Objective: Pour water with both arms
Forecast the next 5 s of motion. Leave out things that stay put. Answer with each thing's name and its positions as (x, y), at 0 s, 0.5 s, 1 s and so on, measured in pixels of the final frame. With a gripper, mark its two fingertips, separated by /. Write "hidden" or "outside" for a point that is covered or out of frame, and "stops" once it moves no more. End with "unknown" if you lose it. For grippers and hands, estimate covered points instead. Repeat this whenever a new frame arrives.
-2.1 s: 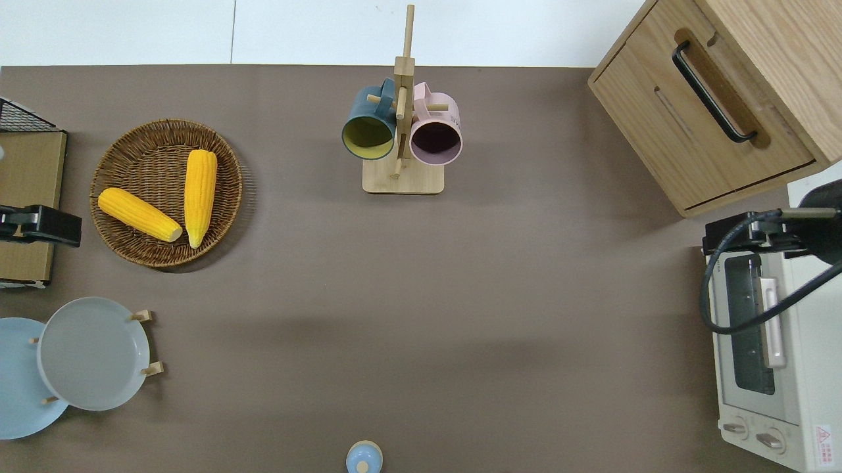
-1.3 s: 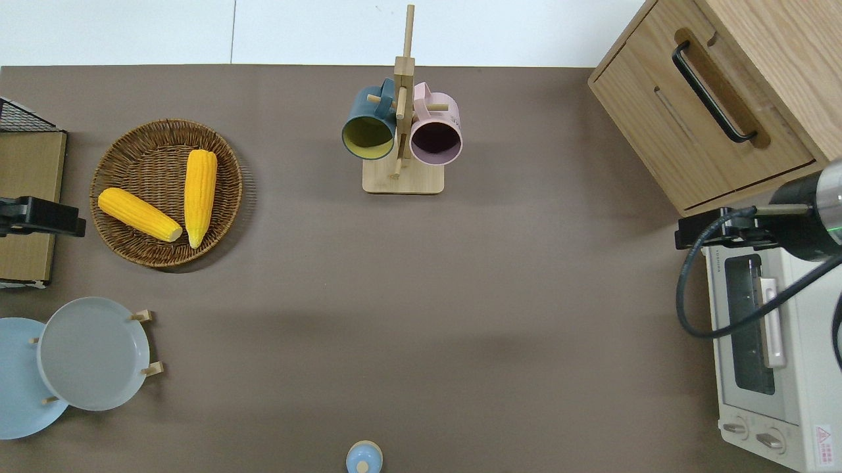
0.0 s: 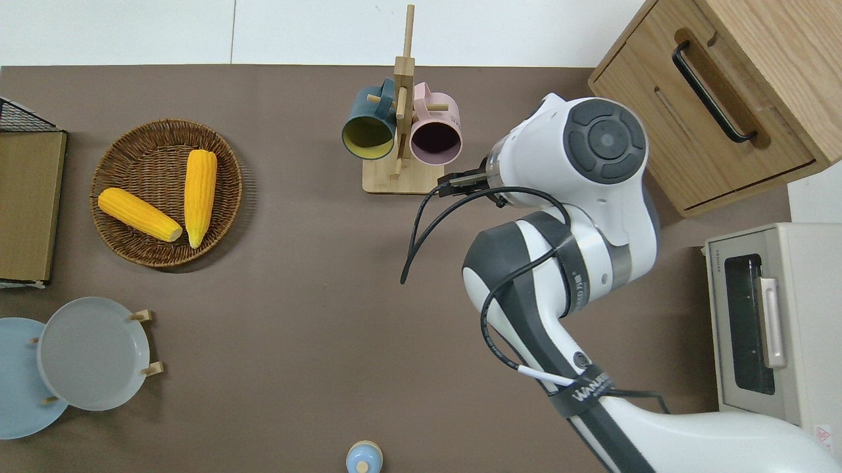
pink mug: (435, 127) (435, 127) (435, 127) (441, 123) (441, 120) (441, 121) (467, 120) (488, 140) (498, 184) (508, 228) (434, 275)
right gripper: (450, 192)/(455, 179) (432, 185)/(446, 175) (443, 142)/(464, 139) (449, 135)/(467, 135) (451, 134)/(467, 134) (451, 134)/(467, 134) (478, 135)/(495, 135) (498, 152)/(515, 151) (508, 188)/(524, 185) (519, 225)/(534, 218) (441, 267)/(455, 259)

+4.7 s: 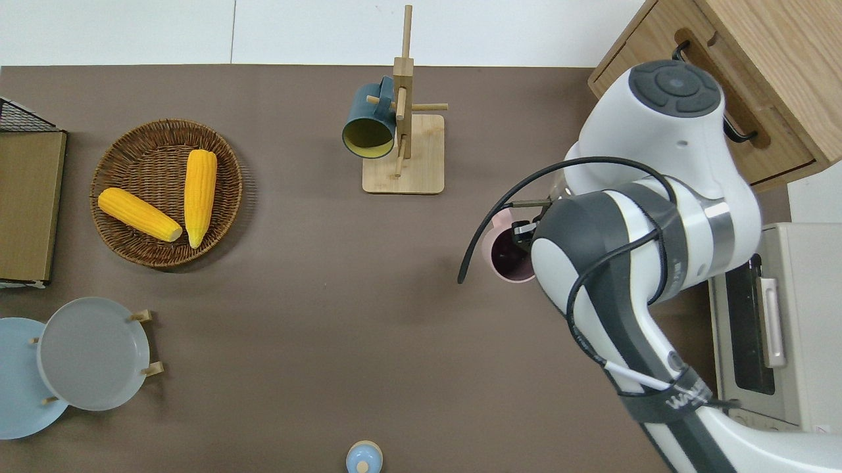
pink mug: (513, 248) (365, 299) (315, 313) (309, 298) stops
clear water bottle: hidden (87, 265) (91, 269) (123, 292) (128, 292) (134, 292) (177, 308) (224, 326) (258, 375) (281, 377) (287, 372)
left gripper: outside (68, 277)/(103, 250) (73, 280)/(107, 253) (104, 302)/(140, 276) (109, 302)/(145, 276) (114, 302)/(150, 276) (157, 315)/(196, 295) (203, 330)/(245, 315) (239, 382)/(282, 373) (262, 377)/(306, 372) (268, 367)/(314, 364)
right gripper: (524, 242)/(538, 234) (369, 290)/(381, 280) (316, 304)/(328, 294) (311, 290)/(323, 279) (311, 286)/(326, 273) (311, 281)/(330, 267) (429, 250)/(441, 233) (556, 217)/(559, 198) (718, 219)/(721, 197) (734, 225)/(737, 203) (713, 229)/(718, 207)

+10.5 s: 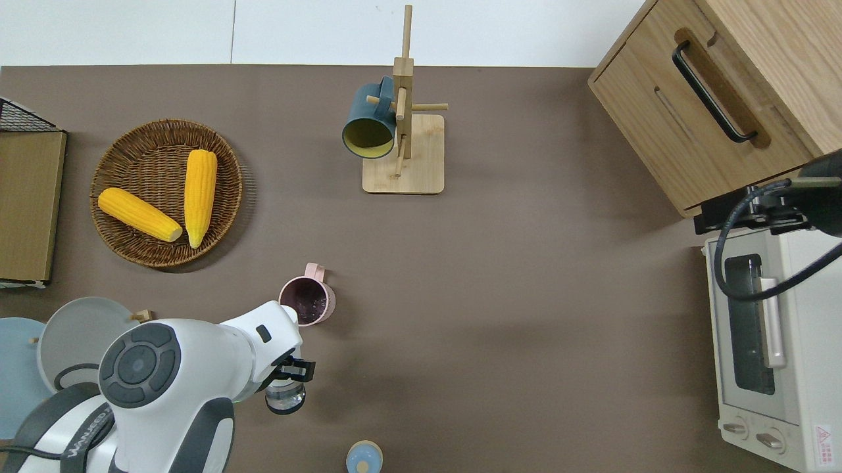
clear water bottle: (283, 382) (183, 325) (88, 272) (42, 246) hidden hidden hidden hidden hidden hidden hidden
left gripper: (264, 377)/(312, 373) (163, 328)/(204, 313) (67, 281)/(103, 256) (22, 258)/(55, 229) outside outside outside outside outside outside outside

